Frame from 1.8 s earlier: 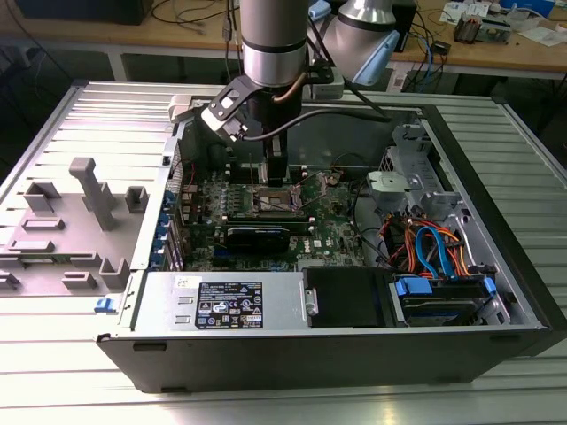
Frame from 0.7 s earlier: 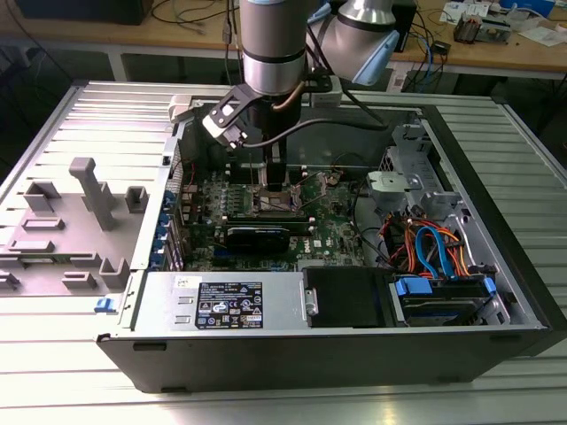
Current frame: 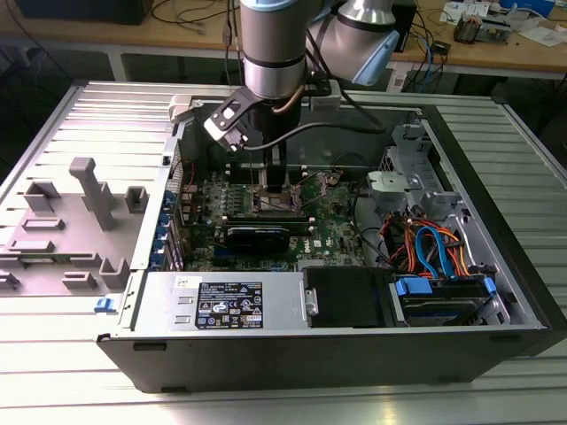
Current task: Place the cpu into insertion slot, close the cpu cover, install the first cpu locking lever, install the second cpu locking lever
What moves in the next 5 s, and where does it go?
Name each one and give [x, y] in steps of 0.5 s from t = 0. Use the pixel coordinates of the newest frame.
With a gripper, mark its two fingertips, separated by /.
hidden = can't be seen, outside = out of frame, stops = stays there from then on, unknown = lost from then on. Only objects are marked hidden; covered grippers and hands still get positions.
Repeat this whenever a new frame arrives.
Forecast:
silver CPU chip: [275, 179] [275, 180] [275, 181] [275, 181] [275, 181] [275, 182] [275, 186] [275, 189] [275, 193] stops
gripper: [275, 192]/[273, 173] [275, 193]/[274, 174] [275, 194]/[274, 175] [275, 194]/[274, 175] [275, 194]/[274, 175] [276, 195]/[274, 176] [275, 197]/[274, 178] [275, 201]/[274, 183] [275, 205]/[274, 187] [275, 208]/[274, 190] [274, 210]/[274, 192]

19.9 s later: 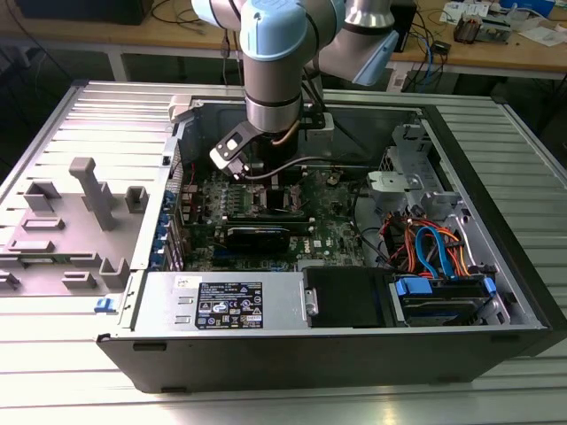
gripper: [275, 213]/[274, 192] [275, 212]/[274, 191] [275, 210]/[274, 189] [274, 208]/[273, 187] [274, 203]/[274, 190] [274, 199]/[274, 194] [274, 197]/[274, 196] [275, 197]/[275, 196] [275, 197]/[275, 196] [275, 196]/[275, 196] [275, 191]/[275, 191]

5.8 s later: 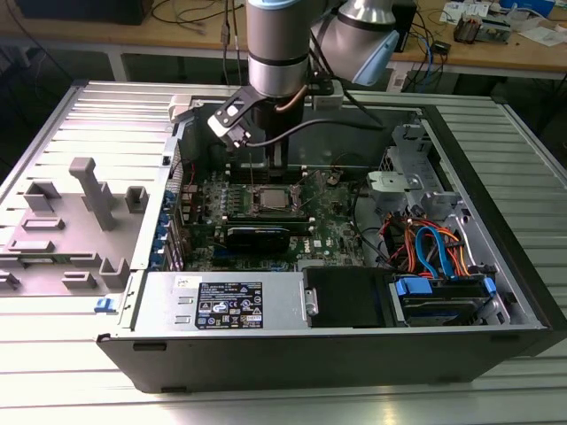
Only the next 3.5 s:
gripper: [276, 183]/[276, 183] [276, 177]/[276, 177] [277, 173]/[277, 173] [277, 172]/[277, 172] [277, 172]/[277, 172] [277, 172]/[277, 172] [279, 172]/[279, 172] [282, 173]/[282, 172]

